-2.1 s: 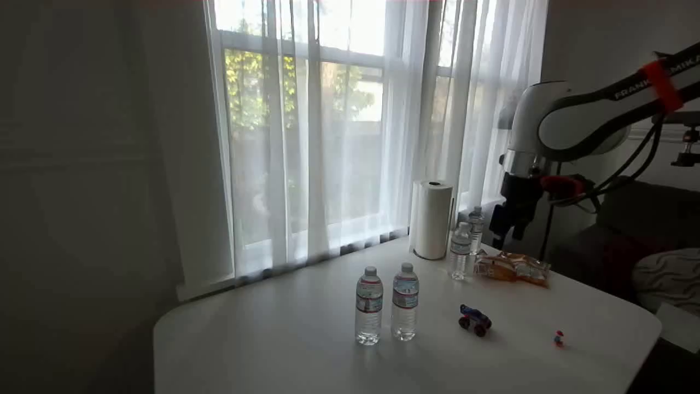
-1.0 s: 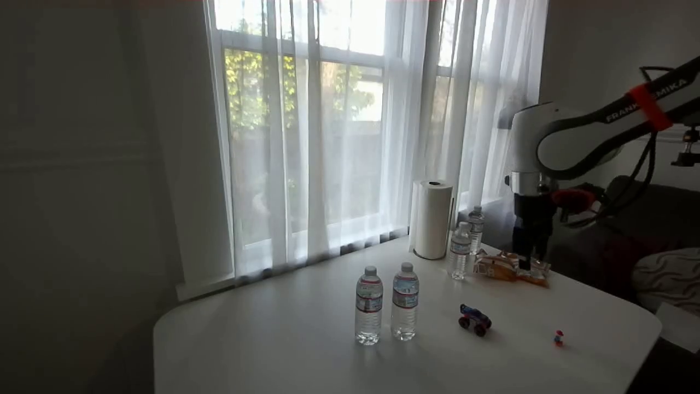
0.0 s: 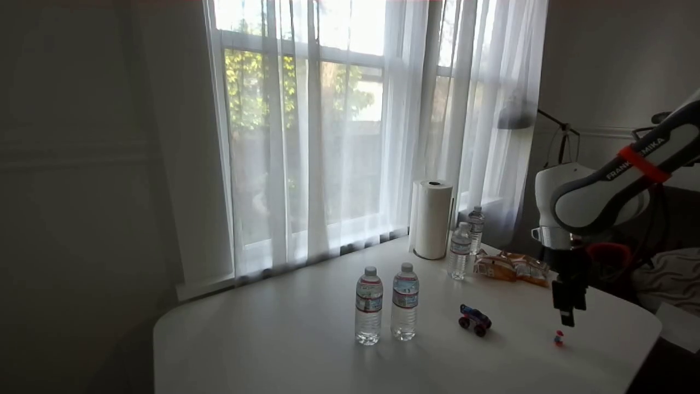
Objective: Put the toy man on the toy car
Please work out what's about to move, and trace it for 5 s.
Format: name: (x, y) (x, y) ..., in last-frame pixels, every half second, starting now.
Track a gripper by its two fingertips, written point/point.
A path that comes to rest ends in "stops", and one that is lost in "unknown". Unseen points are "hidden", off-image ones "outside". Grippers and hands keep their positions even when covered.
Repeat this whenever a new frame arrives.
small red toy man: (559, 338) (559, 338) (559, 338) (559, 338) (559, 338) (558, 339) (558, 339) (557, 337) (542, 314) (520, 297) (507, 304)
gripper: (581, 308)/(570, 324) (578, 318)/(565, 334) (568, 319)/(555, 335) (570, 325)/(557, 341) (566, 332)/(560, 339) (564, 332)/(559, 338) (565, 332)/(560, 338) (563, 333)/(561, 335) (548, 310)/(547, 313) (524, 291)/(523, 294) (511, 298)/(510, 301)

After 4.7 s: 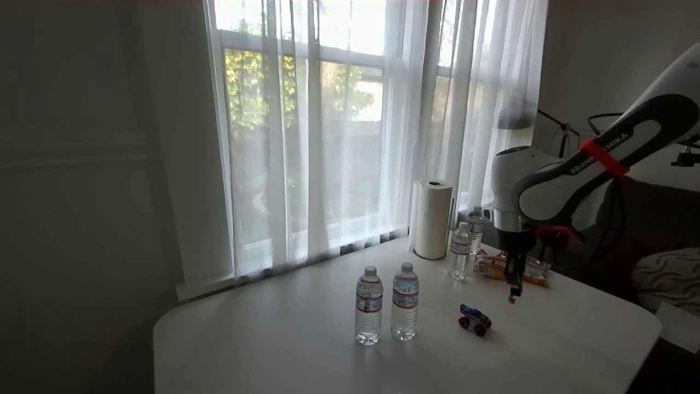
small red toy man: (513, 297) (504, 307) (497, 309) (497, 309) (496, 309) (492, 311) (489, 313) (487, 312) stops
gripper: (518, 291)/(517, 294) (508, 301)/(507, 304) (501, 304)/(500, 306) (500, 304)/(499, 307) (501, 304)/(499, 307) (496, 305)/(494, 307) (494, 307)/(492, 310) (492, 307)/(490, 310) stops

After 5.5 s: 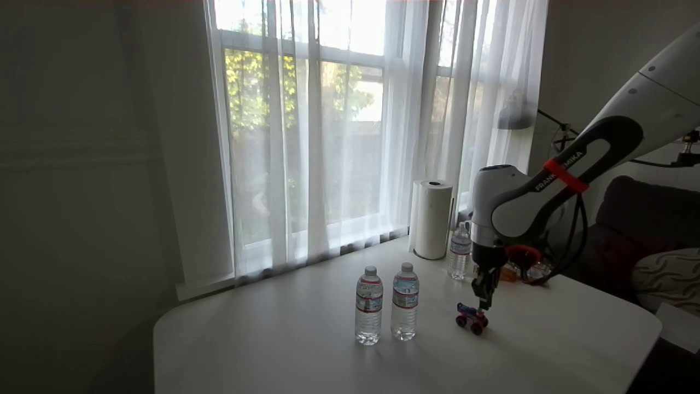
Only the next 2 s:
gripper: (487, 305)/(485, 308) (489, 303)/(482, 311) (491, 293)/(477, 308) (490, 269)/(476, 282) (500, 243)/(486, 255)

